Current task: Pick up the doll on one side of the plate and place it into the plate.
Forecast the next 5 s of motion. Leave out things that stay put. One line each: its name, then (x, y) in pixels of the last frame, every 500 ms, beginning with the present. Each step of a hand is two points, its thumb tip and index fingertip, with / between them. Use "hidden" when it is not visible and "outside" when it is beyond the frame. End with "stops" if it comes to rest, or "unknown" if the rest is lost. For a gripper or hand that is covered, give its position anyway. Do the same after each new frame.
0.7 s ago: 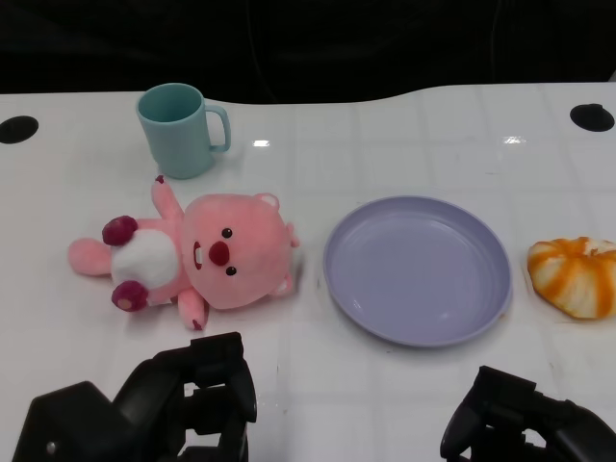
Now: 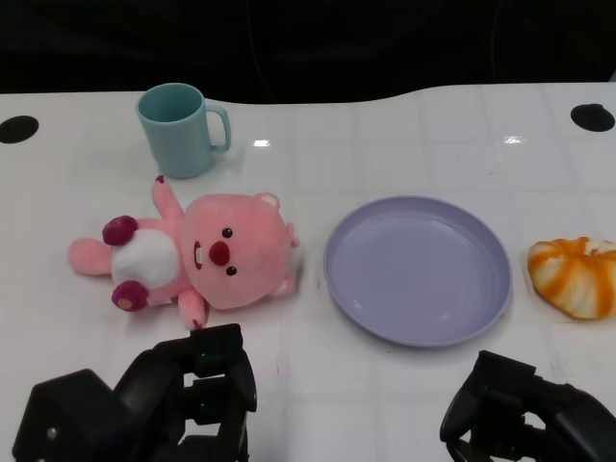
left black robot hand: (239, 406)/(251, 407) (245, 388)/(257, 371) (251, 370)/(263, 335) (228, 334)/(232, 255) (199, 299)/(199, 179) (182, 288)/(190, 176) (173, 287)/(179, 190) (170, 283)/(176, 206) (170, 281)/(177, 216) (176, 283)/(180, 217) (181, 285)/(183, 218)
right black robot hand: (449, 444)/(445, 437) (448, 439)/(442, 433) (446, 435)/(439, 428) (446, 433)/(439, 426) (447, 433)/(440, 425) (444, 436)/(439, 429) (436, 439)/(431, 431) (439, 442)/(433, 434) (441, 443)/(435, 436) (444, 443)/(438, 436) (446, 442)/(441, 435)

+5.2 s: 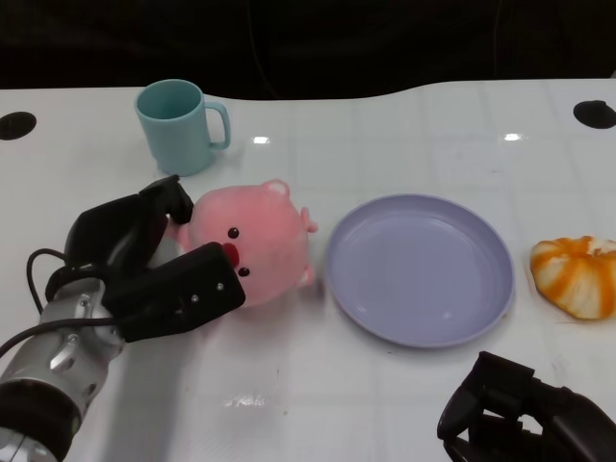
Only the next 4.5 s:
pink plush doll: (204, 252) (280, 230) (348, 224) (396, 242) (411, 267) stops
left black robot hand: (183, 286)/(185, 218) (258, 262)/(261, 189) (324, 257)/(328, 181) (368, 272)/(376, 191) (375, 282)/(387, 195) (366, 269)/(372, 178) (357, 256)/(357, 162) (304, 267)/(332, 211) (272, 365)/(291, 312) (254, 428)/(260, 365)
right black robot hand: (448, 442)/(442, 435) (439, 445)/(434, 438) (431, 449)/(426, 442) (426, 452)/(420, 444) (426, 451)/(420, 443) (430, 448)/(425, 440) (434, 445)/(429, 437) (436, 444)/(430, 436) (435, 442)/(429, 434) (434, 436)/(429, 428)

